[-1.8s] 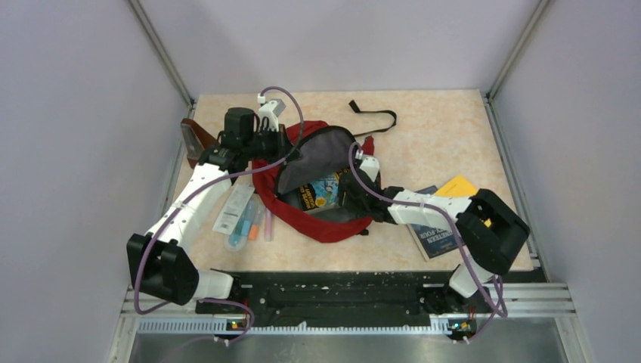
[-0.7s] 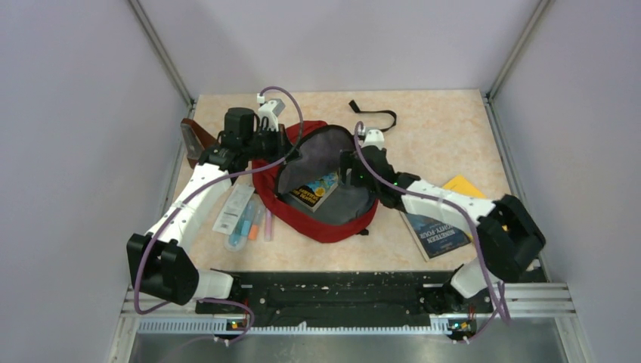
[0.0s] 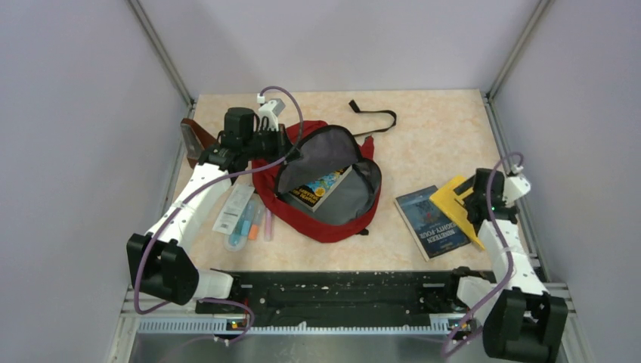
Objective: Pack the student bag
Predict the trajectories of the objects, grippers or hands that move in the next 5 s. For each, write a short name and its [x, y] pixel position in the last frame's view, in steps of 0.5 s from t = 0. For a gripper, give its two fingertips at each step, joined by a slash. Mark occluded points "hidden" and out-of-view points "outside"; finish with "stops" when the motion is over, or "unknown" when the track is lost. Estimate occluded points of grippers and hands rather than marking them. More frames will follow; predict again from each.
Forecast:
dark blue book: [433, 222] [433, 222] [433, 222] [430, 222] [423, 225] [415, 229] [410, 232] [410, 232] [410, 232] [413, 229] [412, 221]
yellow book: [471, 212] [470, 205] [468, 197] [463, 188] [455, 178] stops
robot's left gripper: [302, 154]/[302, 154] [302, 154]/[302, 154] [302, 154]/[302, 154] [302, 154]/[302, 154] [302, 154]/[302, 154] [302, 154]/[302, 154] [308, 164]/[331, 173] [375, 220]/[396, 230] [386, 241]/[407, 246] [386, 235]/[408, 236] [388, 219]/[409, 219]
robot's right gripper: [466, 191]/[485, 215] [485, 221]/[494, 250] [475, 210]/[485, 234] [465, 215]/[466, 217] [448, 208]/[450, 210] [425, 208]/[432, 216] [418, 211]/[433, 223] stops

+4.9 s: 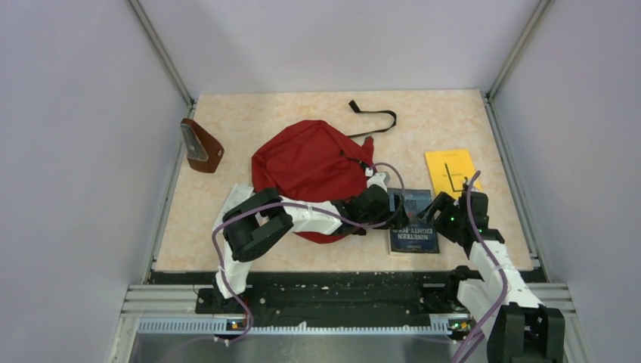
dark blue book: [412, 222] [411, 216] [414, 212] [409, 213] [398, 184] [390, 168] [391, 168] [402, 174] [415, 180] [424, 184] [425, 185]
robot's left gripper: [388, 222]/[410, 222] [389, 214]/[403, 214] [397, 208]/[397, 208] [397, 205]/[397, 206] [383, 174]/[383, 174] [365, 162]/[366, 162] [362, 160]/[363, 161] [319, 164]/[343, 176] [318, 195]/[339, 209] [329, 205]/[347, 219] [344, 205]/[362, 223]
robot's right gripper: [418, 215]/[434, 227] [417, 215]/[432, 226] [417, 214]/[432, 225] [413, 202]/[433, 215] [410, 177]/[428, 185] [395, 176]/[403, 173] [387, 176]/[387, 174] [399, 176]/[400, 176] [416, 184]/[418, 185] [422, 188]/[425, 189] [422, 189]/[425, 190]

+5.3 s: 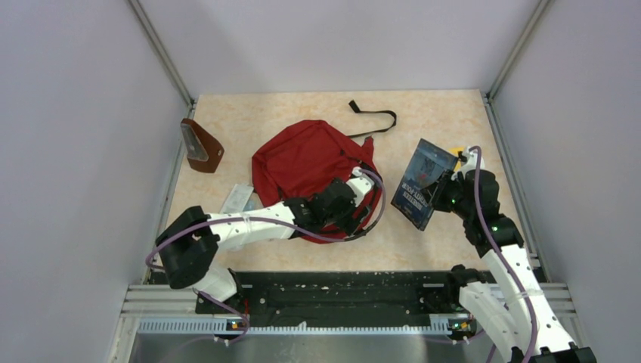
dark blue book: [425, 185] [426, 185] [425, 182] [383, 186] [356, 200] [351, 197] [339, 184] [336, 184] [328, 178] [321, 175] [321, 175]
robot's left gripper: [340, 203]/[358, 221] [345, 207]/[346, 208] [339, 182]/[339, 182] [316, 146]/[316, 146] [318, 147]/[318, 147] stops
robot's right gripper: [422, 189]/[425, 190] [423, 189]/[426, 189] [423, 188]/[426, 189] [385, 187]/[386, 188] [359, 203]/[361, 204] [355, 206]/[357, 207] [337, 180]/[339, 181] [341, 190]/[343, 192] [325, 175]/[327, 176] [323, 171]/[339, 179] [338, 184]/[347, 188]

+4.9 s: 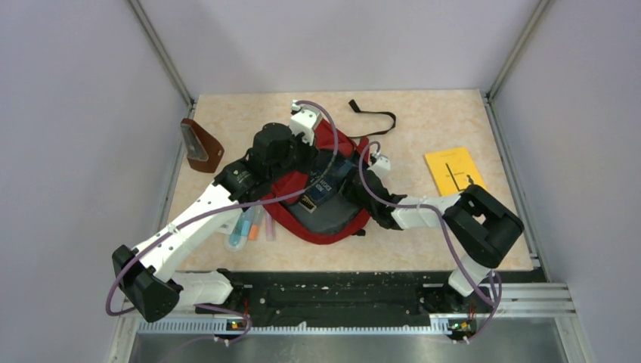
yellow book: [458, 178] [458, 178] [458, 178] [458, 178] [458, 178] [458, 178] [457, 178] [454, 178] [443, 177] [430, 176] [418, 176]
robot's left gripper: [319, 151]/[319, 151] [319, 151]/[319, 151] [319, 150]/[319, 150] [317, 149]/[317, 149] [317, 149]/[317, 149] [317, 150]/[317, 150] [319, 151]/[319, 151] [320, 151]/[320, 151] [325, 155]/[325, 155] [335, 185]/[343, 190] [371, 157]/[385, 164]
robot's right gripper: [338, 184]/[350, 188] [327, 177]/[333, 179] [327, 180]/[346, 181] [390, 170]/[416, 173] [428, 168]/[451, 180] [455, 158]/[477, 172] [457, 162]/[479, 174] [458, 166]/[479, 178] [426, 176]/[444, 185] [420, 184]/[440, 193] [418, 181]/[436, 191]

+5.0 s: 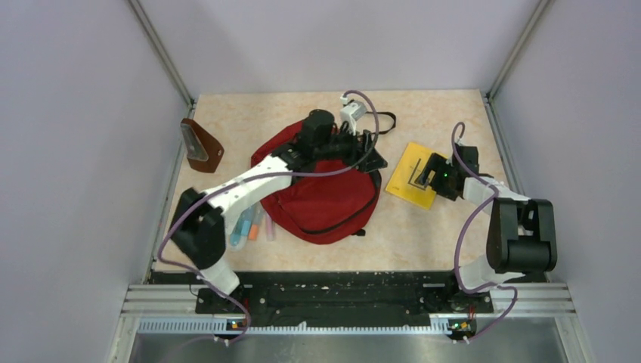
robot's left gripper: [374, 157]/[387, 164] [395, 162]/[410, 168] [387, 168]/[404, 174] [392, 173]/[407, 176] [393, 172]/[407, 172] [411, 159]/[422, 159] [398, 163]/[413, 166] [379, 166]/[396, 170] [378, 169]/[392, 172] [377, 170]/[389, 173] [379, 171]/[386, 172]
robot's right gripper: [417, 181]/[436, 191] [423, 178]/[440, 190] [422, 179]/[440, 191] [420, 179]/[437, 191] [419, 178]/[435, 189] [410, 178]/[424, 189] [413, 177]/[429, 189] [426, 159]/[443, 171] [429, 151]/[443, 159] [431, 155]/[437, 159] [433, 156]/[436, 157]

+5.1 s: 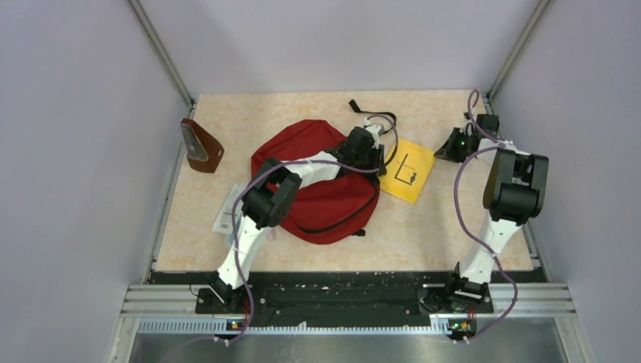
red backpack: [317, 181] [315, 183] [312, 185] [311, 185] [311, 185] [310, 185] [307, 185] stops
yellow book: [408, 171] [406, 171] [405, 170] [404, 170] [404, 169] [399, 168] [390, 170] [386, 170] [386, 170] [385, 174] [390, 178]
robot's left gripper: [378, 171]/[385, 172] [378, 173]/[384, 174] [376, 182]/[385, 182] [378, 185]/[392, 185] [380, 185]/[394, 183] [391, 173]/[403, 170] [378, 175]/[393, 175] [378, 188]/[393, 189] [376, 197]/[392, 197] [373, 203]/[389, 201] [370, 204]/[385, 202]
robot's right gripper: [434, 156]/[435, 156] [431, 155]/[431, 155] [428, 174]/[441, 183] [416, 177]/[428, 186] [413, 175]/[425, 183] [401, 179]/[411, 186] [391, 181]/[404, 189] [401, 160]/[422, 164] [384, 144]/[402, 142] [380, 153]/[392, 149] [387, 153]/[396, 152]

